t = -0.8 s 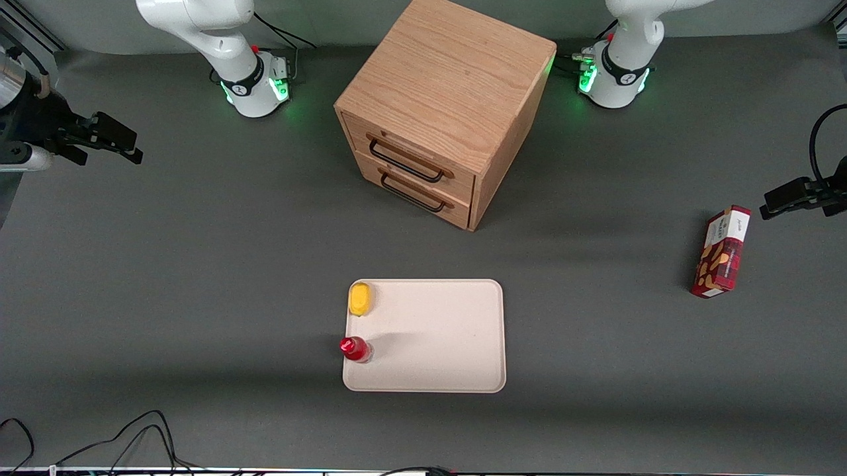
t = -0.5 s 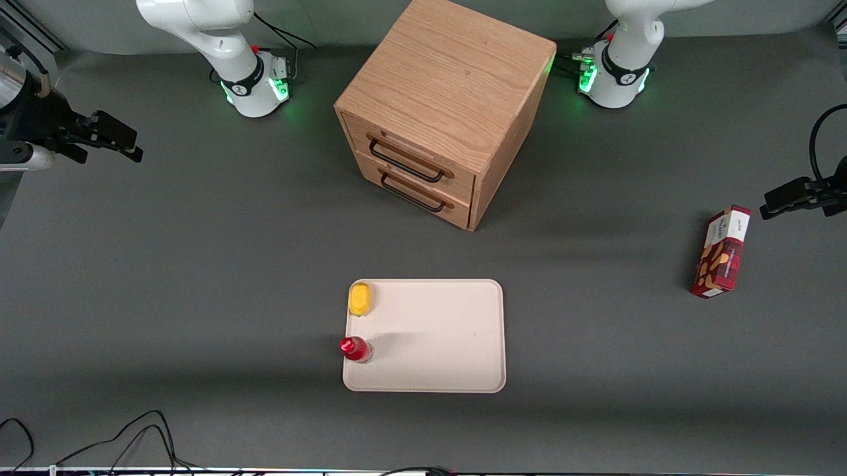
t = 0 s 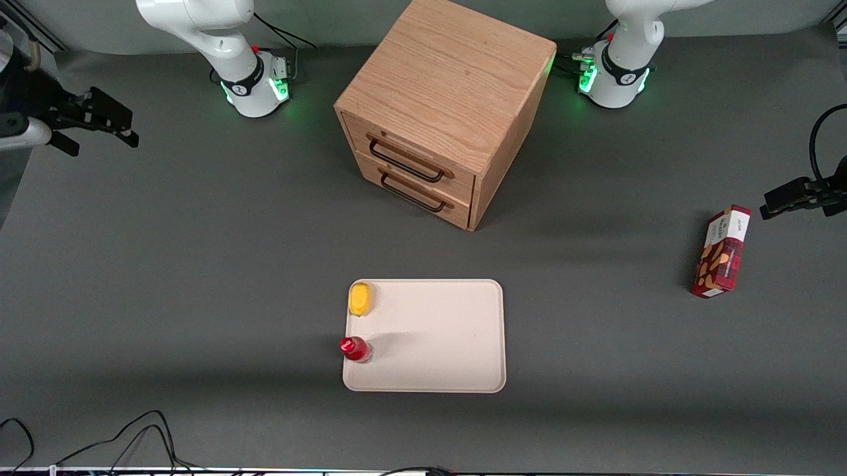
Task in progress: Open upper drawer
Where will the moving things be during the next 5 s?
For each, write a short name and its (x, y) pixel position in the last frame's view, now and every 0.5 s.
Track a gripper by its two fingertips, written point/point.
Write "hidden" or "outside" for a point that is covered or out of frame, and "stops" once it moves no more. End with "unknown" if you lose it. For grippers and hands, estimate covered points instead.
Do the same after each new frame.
upper wooden drawer with black handle: (435, 111) (435, 111) (435, 111) (435, 111) (435, 111) (435, 111) (427, 126) (412, 152) (402, 168) (393, 184) (387, 193)
gripper: (82, 152)/(137, 144) (198, 142)/(245, 114) (313, 173)/(339, 134) (369, 194)/(390, 157) (388, 192)/(408, 156) (387, 197)/(407, 163) (382, 216)/(403, 182) (359, 251)/(382, 219) (345, 267)/(369, 236) (339, 278)/(360, 246) (318, 289)/(338, 255)

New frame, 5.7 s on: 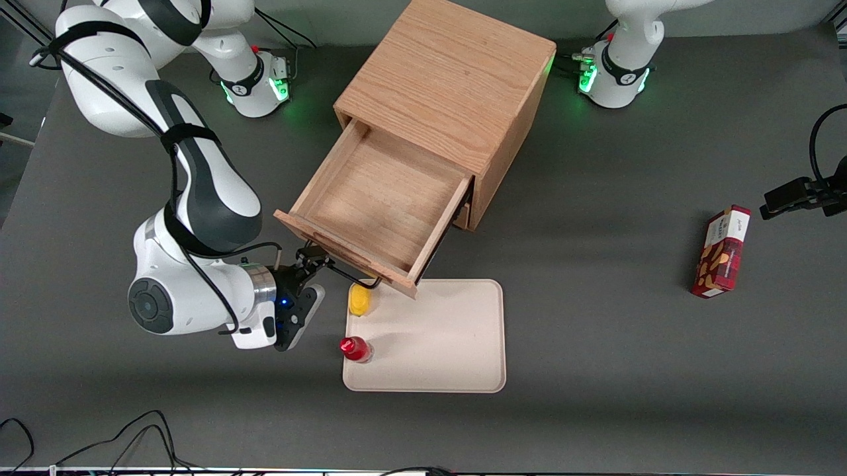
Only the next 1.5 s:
gripper: (312, 299)/(332, 263) (299, 302)/(320, 265) (218, 254)/(250, 208) (127, 163)/(178, 134)

